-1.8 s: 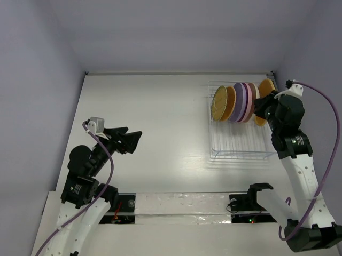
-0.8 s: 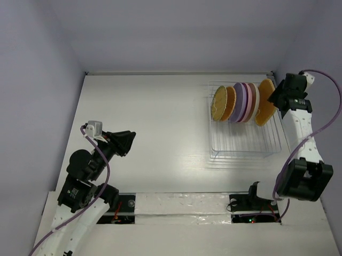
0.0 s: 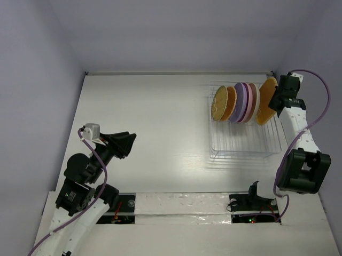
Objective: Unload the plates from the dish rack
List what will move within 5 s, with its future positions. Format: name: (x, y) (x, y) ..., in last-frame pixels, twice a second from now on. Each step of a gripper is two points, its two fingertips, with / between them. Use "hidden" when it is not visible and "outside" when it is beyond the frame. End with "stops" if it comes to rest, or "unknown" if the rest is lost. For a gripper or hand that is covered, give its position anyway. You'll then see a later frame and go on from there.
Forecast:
square orange woven plate: (267, 101) (279, 87) (202, 96) (139, 113) (132, 121) stops
green-rimmed yellow woven plate: (219, 103) (219, 103) (219, 103) (219, 103) (219, 103) (219, 103) (219, 103) (219, 103) (220, 101) (225, 89) (178, 99)
left gripper: (128, 132)/(136, 135) (128, 132)/(137, 135) (123, 131)/(136, 133) (120, 130)/(136, 131) (119, 129)/(136, 130) (119, 129)/(135, 129) (124, 128)/(131, 129) (122, 128)/(131, 129) stops
right gripper: (269, 105)/(271, 107) (277, 98)/(279, 100) (209, 102)/(211, 104) (151, 113)/(153, 115) (142, 120)/(148, 123) (152, 116)/(159, 121) (203, 104)/(207, 110) (220, 107)/(224, 110) (218, 104)/(221, 106) (225, 98)/(227, 99) (184, 102)/(186, 105)

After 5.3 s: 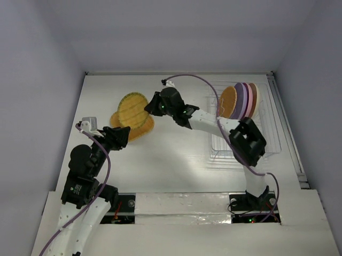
green-rimmed yellow woven plate: (133, 110) (131, 119) (133, 122) stops
round orange woven plate: (227, 103) (227, 103) (227, 103) (227, 103) (227, 103) (227, 103) (230, 95) (207, 85) (146, 105) (132, 117) (132, 120)
right gripper: (144, 108)/(146, 111) (142, 117)/(144, 119) (139, 118)/(150, 122) (178, 109)/(183, 114) (225, 106)/(230, 110) (226, 109)/(228, 111) (231, 104)/(233, 106) (214, 92)/(216, 95) (156, 107)/(158, 109) (140, 117)/(142, 120) (139, 115)/(150, 120)

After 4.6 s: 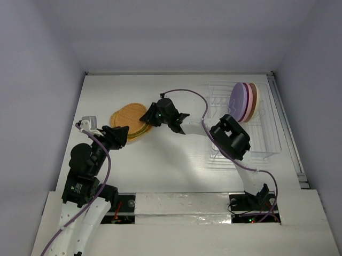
purple plate: (238, 102) (238, 102) (238, 102) (238, 102) (238, 102) (238, 102) (238, 102) (238, 102) (239, 99) (217, 95) (184, 108)
left gripper: (120, 127)/(129, 127) (119, 126)/(128, 126) (118, 118)/(129, 116) (115, 111)/(125, 109) (112, 118)/(128, 118) (111, 123)/(133, 125) stops
right gripper: (139, 119)/(142, 121) (139, 114)/(152, 119) (173, 105)/(178, 116) (201, 106)/(200, 118) (224, 109)/(227, 116) (231, 106)/(237, 109) (230, 103)/(236, 106) (229, 102)/(234, 104) (229, 101)/(232, 102) (219, 98)/(222, 99) (199, 107)/(201, 109)

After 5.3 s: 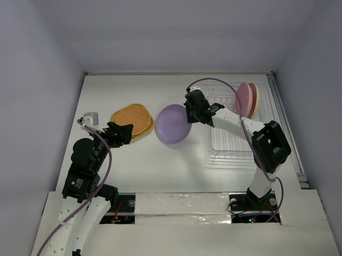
pink plate: (243, 102) (243, 102) (243, 102) (243, 102) (243, 102) (240, 99) (213, 87) (175, 115) (176, 118) (178, 119) (178, 122)
right gripper: (188, 119)/(190, 122) (188, 123)/(193, 124) (221, 104)/(228, 107) (234, 109)/(239, 111) (234, 106)/(238, 107) (233, 102)/(236, 104) (223, 96)/(226, 98) (192, 114)/(194, 116) (192, 117)/(194, 119) (202, 115)/(207, 117) (228, 105)/(236, 108)

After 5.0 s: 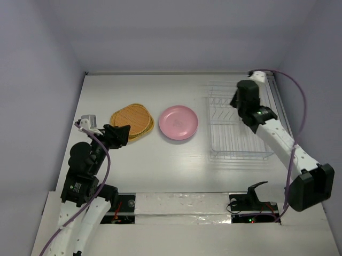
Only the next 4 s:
cream plate: (250, 102) (250, 102) (250, 102) (249, 94) (195, 87) (178, 110) (177, 119) (178, 122) (178, 122)
left gripper: (109, 125)/(130, 126) (118, 127)/(130, 127) (119, 128)/(130, 128) (119, 128)/(130, 128) (118, 127)/(131, 127) (114, 125)/(134, 126) stops
right gripper: (230, 104)/(238, 107) (244, 105)/(249, 109) (242, 106)/(245, 108) (241, 100)/(244, 102) (214, 97)/(216, 100) (195, 112)/(197, 114) (190, 118)/(195, 120) (194, 116)/(204, 121) (208, 105)/(217, 121)

